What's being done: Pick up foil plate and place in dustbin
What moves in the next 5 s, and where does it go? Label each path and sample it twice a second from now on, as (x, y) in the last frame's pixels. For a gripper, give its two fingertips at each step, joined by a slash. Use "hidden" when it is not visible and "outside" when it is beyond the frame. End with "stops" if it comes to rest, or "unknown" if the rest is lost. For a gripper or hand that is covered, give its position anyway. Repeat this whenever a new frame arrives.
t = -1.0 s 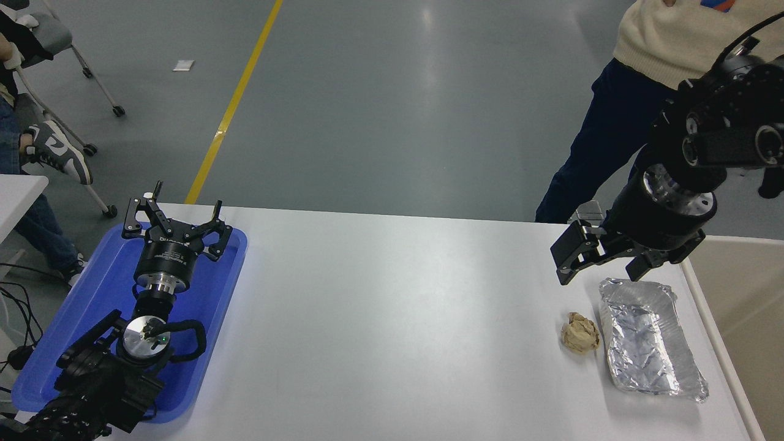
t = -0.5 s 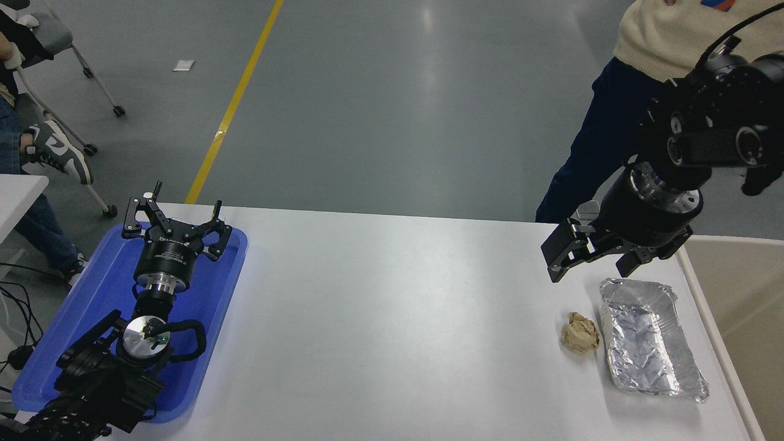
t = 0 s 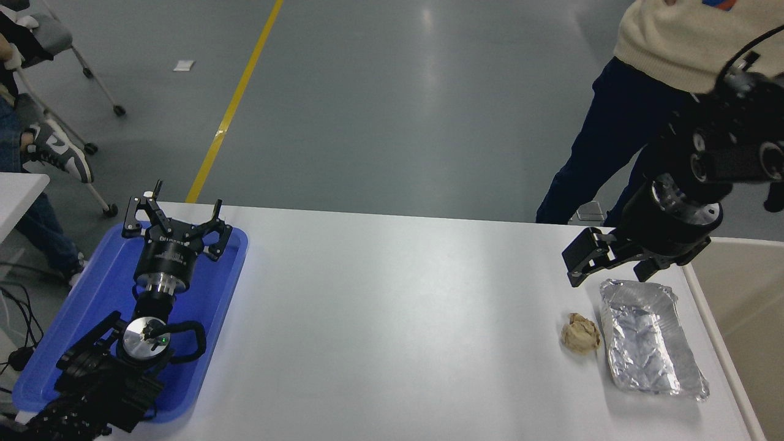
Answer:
aluminium foil tray: (649, 338) (649, 338) (649, 338) (649, 338) (649, 338) (649, 338) (647, 338) (652, 322) (695, 255) (702, 209) (710, 189)
robot's right gripper: (574, 278)/(636, 273) (680, 296)/(740, 288) (686, 324)/(741, 316) (672, 337)/(724, 333) (664, 341)/(716, 339) (661, 346)/(696, 346) (674, 344)/(674, 344) (682, 324)/(682, 324) (725, 259)/(725, 259) (753, 204)/(753, 204) (763, 181)/(763, 181)

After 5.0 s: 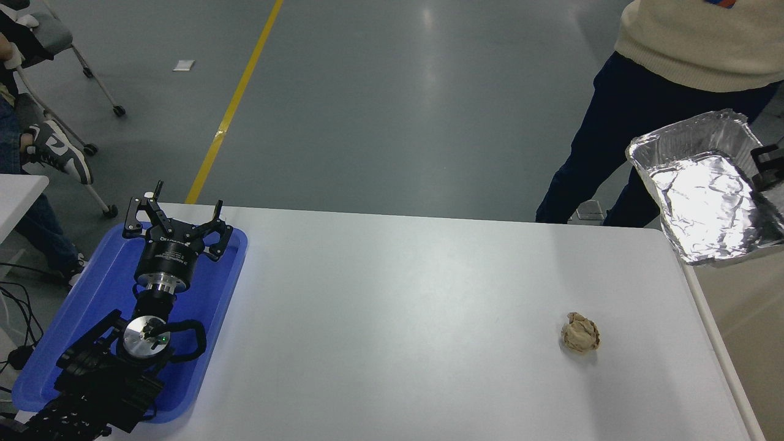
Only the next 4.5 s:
aluminium foil tray: (710, 189) (730, 196) (778, 225) (781, 260) (774, 310) (762, 350) hidden hidden hidden hidden
robot's right gripper: (763, 181)/(763, 181) outside outside outside outside outside (759, 280)/outside (648, 272)/(702, 275) (567, 266)/(620, 269) (561, 272)/(619, 263)

